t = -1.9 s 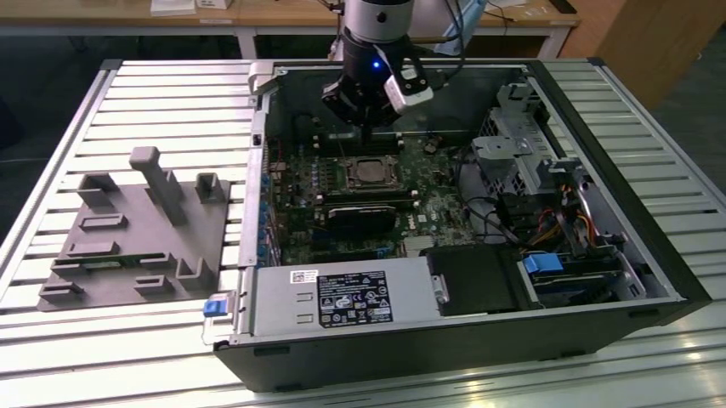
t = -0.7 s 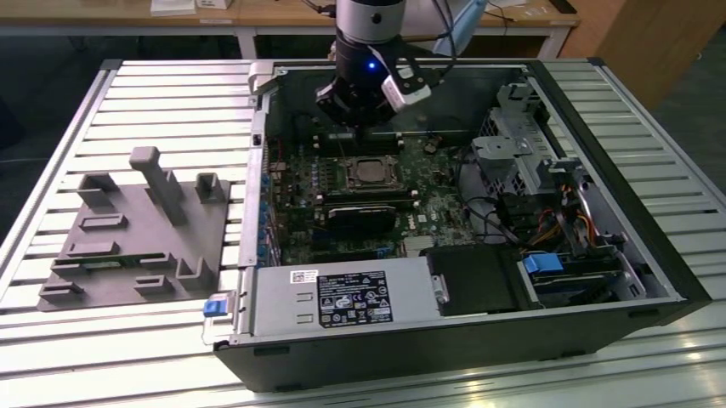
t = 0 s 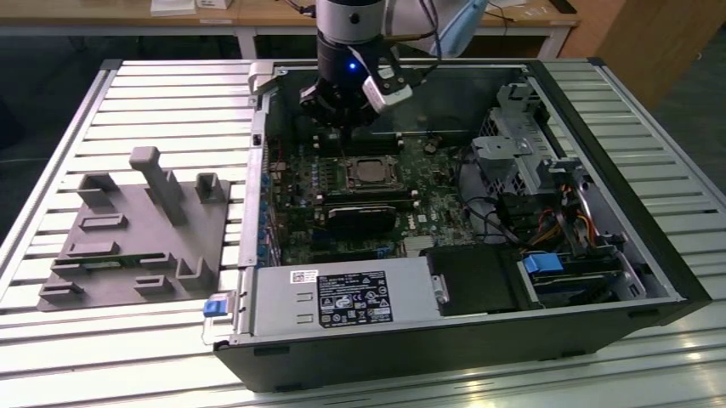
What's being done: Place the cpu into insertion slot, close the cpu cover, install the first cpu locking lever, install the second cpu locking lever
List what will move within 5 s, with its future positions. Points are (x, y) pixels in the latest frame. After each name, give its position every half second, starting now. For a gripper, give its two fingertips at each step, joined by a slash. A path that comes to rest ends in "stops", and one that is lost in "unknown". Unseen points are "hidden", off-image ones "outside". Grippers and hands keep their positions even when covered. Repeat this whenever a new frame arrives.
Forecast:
first metal CPU locking lever: (341, 148) (341, 148) (341, 148) (341, 148) (341, 148) (341, 148) (341, 148) (343, 147) (347, 146) (355, 148) (360, 149)
gripper: (347, 152)/(346, 152) (341, 147)/(340, 147) (334, 147)/(334, 147) (332, 147)/(331, 147) (330, 147)/(329, 147) (329, 144)/(328, 144) (329, 143)/(329, 143) (336, 142)/(335, 142) (341, 142)/(340, 142) (346, 143)/(345, 143) (350, 143)/(349, 143)

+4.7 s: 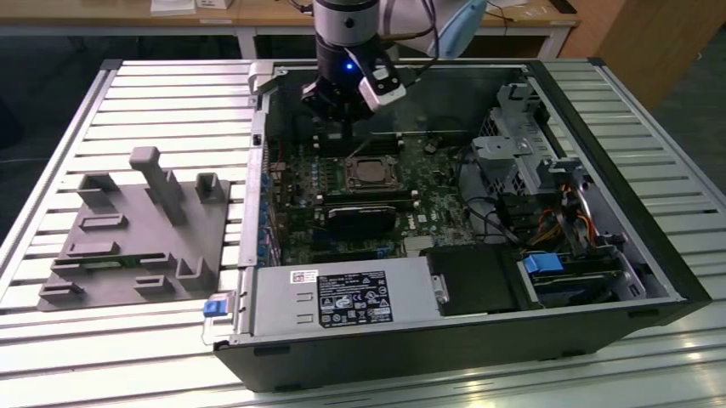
gripper: (348, 143)/(347, 143) (350, 143)/(349, 143) (350, 143)/(349, 143) (354, 143)/(353, 143) (359, 144)/(358, 144) (360, 143)/(359, 143) (361, 144)/(360, 144) (363, 145)/(362, 145) stops

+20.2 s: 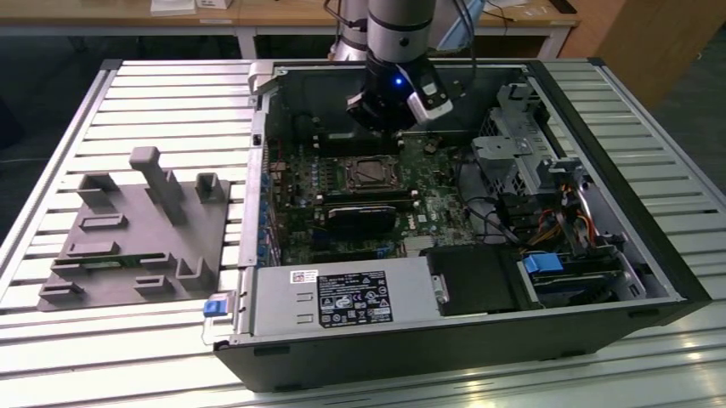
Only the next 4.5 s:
gripper: (384, 150)/(384, 150) (385, 154)/(384, 154) (387, 162)/(386, 162) (387, 167)/(386, 167) (386, 170)/(386, 170) (387, 172)/(386, 173) (388, 177)/(387, 177) (388, 182)/(388, 182) (387, 185)/(386, 185) (376, 187)/(375, 187)

